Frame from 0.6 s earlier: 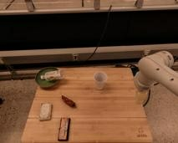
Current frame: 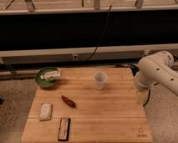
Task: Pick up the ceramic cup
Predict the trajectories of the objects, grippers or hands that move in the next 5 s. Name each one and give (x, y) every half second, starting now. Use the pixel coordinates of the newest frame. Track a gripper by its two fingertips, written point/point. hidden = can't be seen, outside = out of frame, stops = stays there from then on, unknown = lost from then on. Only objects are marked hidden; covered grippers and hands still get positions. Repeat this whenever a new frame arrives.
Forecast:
robot's right gripper: (137, 102)/(132, 82) (137, 102)/(132, 82) (137, 102)/(132, 82) (130, 95)/(124, 76) (127, 92)/(119, 74) (123, 89)/(113, 72) (120, 88)/(109, 72) (117, 87)/(106, 72) (115, 87)/(103, 73) (114, 88)/(101, 75) (113, 89)/(100, 76)

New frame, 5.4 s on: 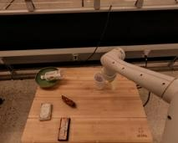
translucent white cup: (100, 80) (100, 80) (100, 80) (100, 80) (100, 80) (101, 80) (101, 80) (100, 81) (100, 81) (99, 79) (98, 77)
robot's right gripper: (112, 90)/(99, 77) (111, 90)/(98, 79) (111, 91)/(98, 80) (110, 92)/(97, 81) (110, 93)/(97, 81) (108, 93)/(98, 83) (106, 91)/(99, 85) (103, 88)/(102, 87) (103, 86)/(102, 85) (103, 84)/(102, 83) (102, 82)/(101, 81)

